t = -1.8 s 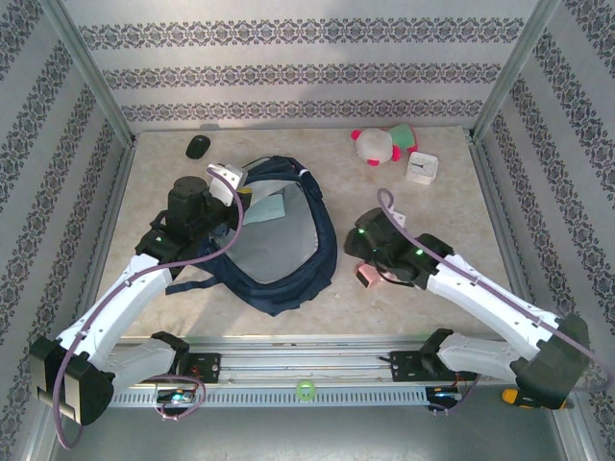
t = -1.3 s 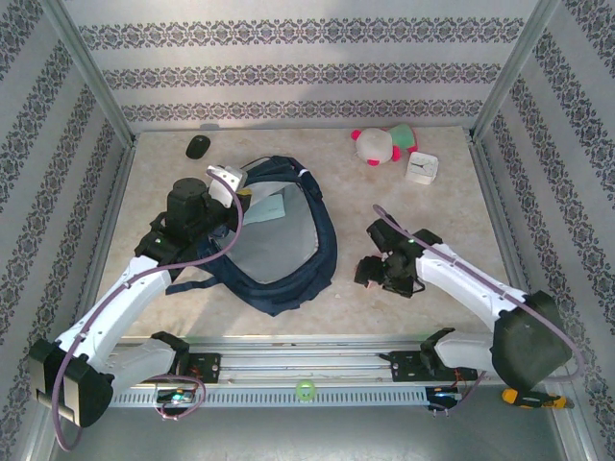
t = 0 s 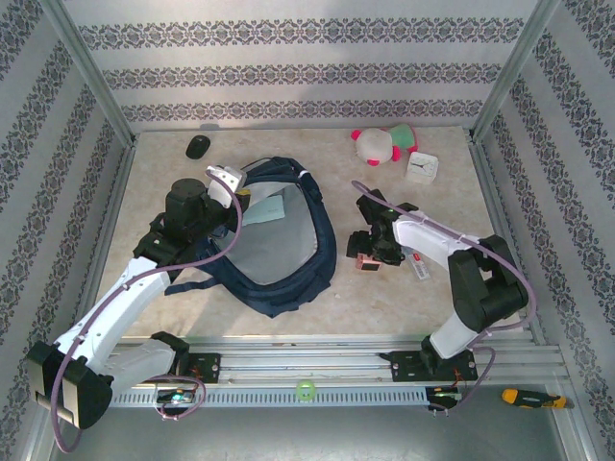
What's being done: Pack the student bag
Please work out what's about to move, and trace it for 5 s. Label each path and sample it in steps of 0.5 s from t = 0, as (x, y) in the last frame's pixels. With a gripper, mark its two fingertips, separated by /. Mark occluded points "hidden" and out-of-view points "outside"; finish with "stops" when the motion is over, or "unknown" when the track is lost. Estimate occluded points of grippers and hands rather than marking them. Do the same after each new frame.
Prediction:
small pink box: (369, 260) (371, 258) (350, 223) (298, 229) (257, 245) (251, 242) (247, 239) (244, 236) hidden hidden hidden
robot's left gripper: (245, 189)/(248, 191) (245, 189)/(247, 191) (244, 189)/(247, 191) (245, 189)/(248, 191) (245, 189)/(248, 191) (245, 189)/(248, 191) (246, 190)/(249, 191) (246, 193)/(251, 197) (229, 192)/(254, 205) (202, 235)/(221, 227) (206, 262)/(221, 249)
robot's right gripper: (356, 255)/(384, 261) (362, 260)/(383, 263) (354, 234)/(375, 238) (286, 244)/(306, 248) (263, 242)/(288, 248) (266, 270)/(281, 274) (258, 256)/(268, 259) (261, 244)/(272, 248) (301, 246)/(317, 239) (277, 280)/(284, 255) (279, 296)/(281, 272)

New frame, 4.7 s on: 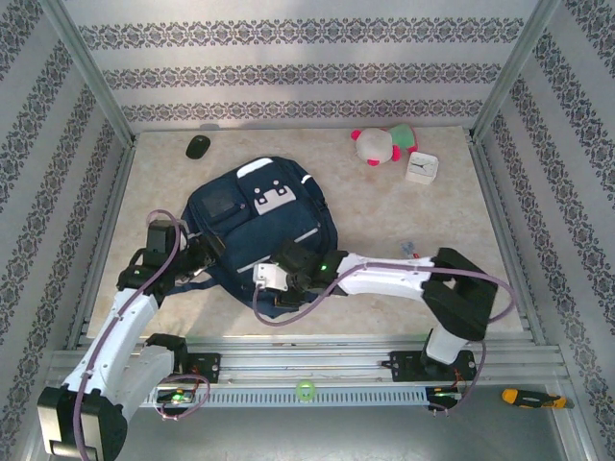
navy blue backpack: (261, 234) (262, 230) (264, 226) (265, 223) (265, 221) (265, 220) (264, 217) (263, 214) (263, 212) (271, 215) (271, 216)
robot's left gripper: (205, 259)/(219, 247) (199, 253)/(215, 241) (208, 224)/(225, 240) (222, 242)/(227, 256) (225, 244)/(226, 247) (234, 249)/(234, 250) (257, 268)/(257, 268) (284, 260)/(284, 260) (259, 229)/(271, 252) (263, 221)/(270, 255) (281, 237)/(281, 237)
robot's right gripper: (279, 296)/(281, 272) (282, 283)/(283, 275) (304, 251)/(304, 251) (304, 259)/(304, 259) (302, 256)/(302, 256) (300, 250)/(300, 250) (299, 243)/(299, 243) (298, 237)/(298, 237) (317, 236)/(317, 236) (324, 245)/(324, 245) (327, 241)/(327, 238)

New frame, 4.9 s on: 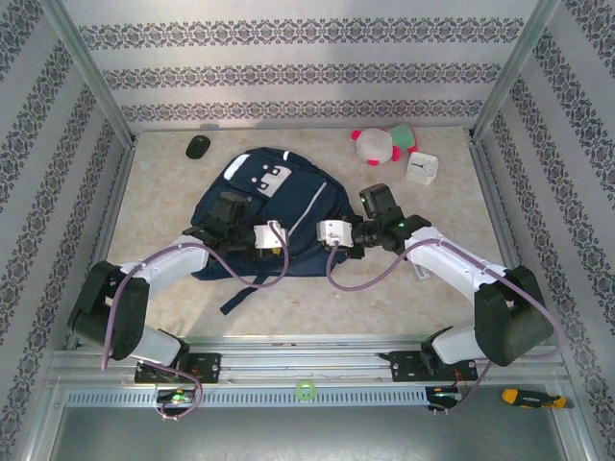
navy blue backpack: (271, 215) (271, 218) (274, 220) (275, 221) (275, 222) (273, 222) (269, 224) (266, 227) (263, 230) (268, 228) (276, 226)
robot's left gripper: (278, 231)/(279, 246) (278, 223)/(279, 223) (279, 220)/(279, 221) (280, 221)/(280, 221) (279, 223)/(279, 224) (277, 226)/(278, 227) (273, 236)/(274, 236) (250, 233)/(264, 244) (206, 256)/(220, 251) (209, 241)/(222, 234) (233, 216)/(249, 235)
robot's right gripper: (324, 243)/(324, 243) (329, 233)/(339, 217) (301, 249)/(317, 244) (286, 247)/(302, 243) (300, 238)/(301, 238) (311, 238)/(311, 238) (324, 240)/(324, 240) (320, 258)/(320, 258) (302, 278)/(302, 278) (287, 286)/(287, 286) (285, 284)/(285, 284)

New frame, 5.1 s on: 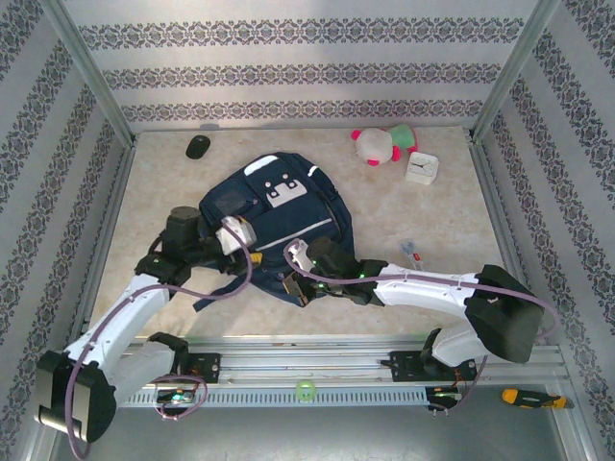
robot's left gripper: (249, 227)/(260, 253) (269, 245)/(269, 277) (276, 259)/(276, 261) (278, 257)/(278, 260) (273, 258)/(273, 261) (253, 250)/(265, 265) (228, 266)/(238, 259) (220, 265)/(225, 259) (225, 246)/(234, 236) (218, 255)/(225, 241) (249, 266)/(258, 255)
robot's right gripper: (285, 284)/(285, 284) (285, 282)/(285, 282) (293, 274)/(293, 274) (294, 268)/(295, 268) (320, 263)/(320, 263) (314, 274)/(314, 274) (314, 273)/(314, 273) (300, 283)/(300, 283) (284, 283)/(284, 283) (275, 282)/(275, 282) (274, 281)/(274, 281)

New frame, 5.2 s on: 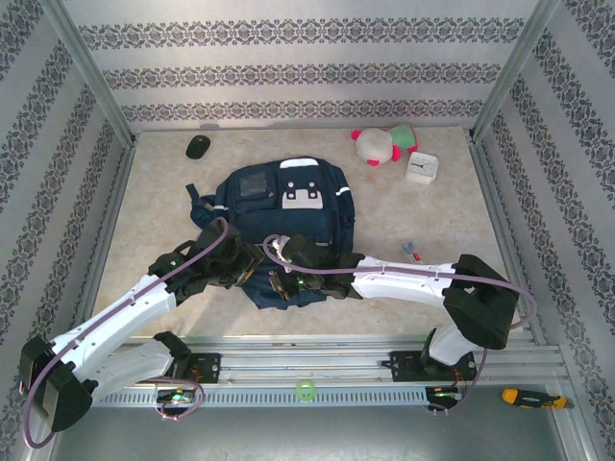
navy blue backpack: (284, 228) (284, 227) (284, 227) (281, 229) (281, 228) (281, 228) (281, 228) (274, 229) (268, 230) stops
robot's left gripper: (253, 269)/(261, 259) (252, 275)/(260, 265) (257, 270)/(257, 269) (242, 261)/(242, 261) (235, 245)/(251, 238) (261, 257)/(267, 280) (281, 251)/(283, 268) (266, 250)/(266, 252) (275, 244)/(279, 272) (281, 259)/(281, 261) (282, 257)/(283, 260)
robot's right gripper: (274, 281)/(274, 281) (273, 281)/(273, 281) (275, 281)/(275, 281) (303, 268)/(303, 268) (305, 267)/(305, 267) (304, 267)/(304, 267) (303, 268)/(303, 268) (323, 254)/(323, 254) (320, 260)/(320, 260) (317, 265)/(317, 265) (311, 267)/(314, 266)

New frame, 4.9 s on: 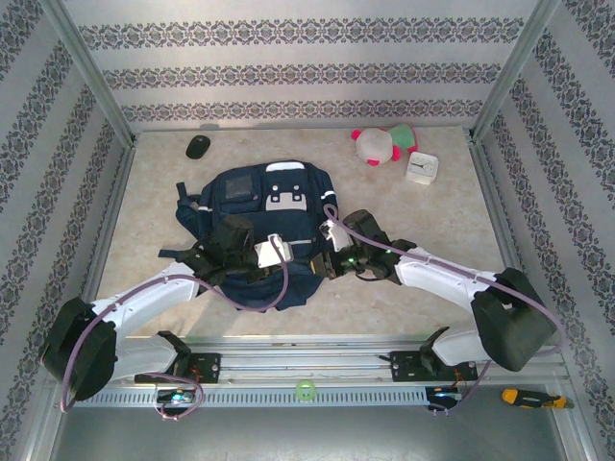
navy blue backpack: (268, 231) (268, 232) (267, 239) (267, 243) (270, 245) (272, 245) (272, 243) (272, 239) stops
robot's left gripper: (282, 257)/(283, 260) (283, 256)/(284, 259) (276, 256)/(277, 258) (275, 264)/(276, 266) (264, 246)/(271, 276) (267, 247)/(270, 276) (258, 252)/(258, 282) (255, 256)/(255, 257) (250, 254)/(250, 254) stops
robot's right gripper: (312, 267)/(314, 266) (310, 267)/(311, 266) (325, 248)/(325, 247) (327, 225)/(327, 225) (335, 216)/(345, 214) (322, 242)/(330, 231) (312, 256)/(318, 242) (320, 254)/(328, 236) (319, 251)/(325, 232) (317, 245)/(320, 227) (323, 242)/(325, 223)

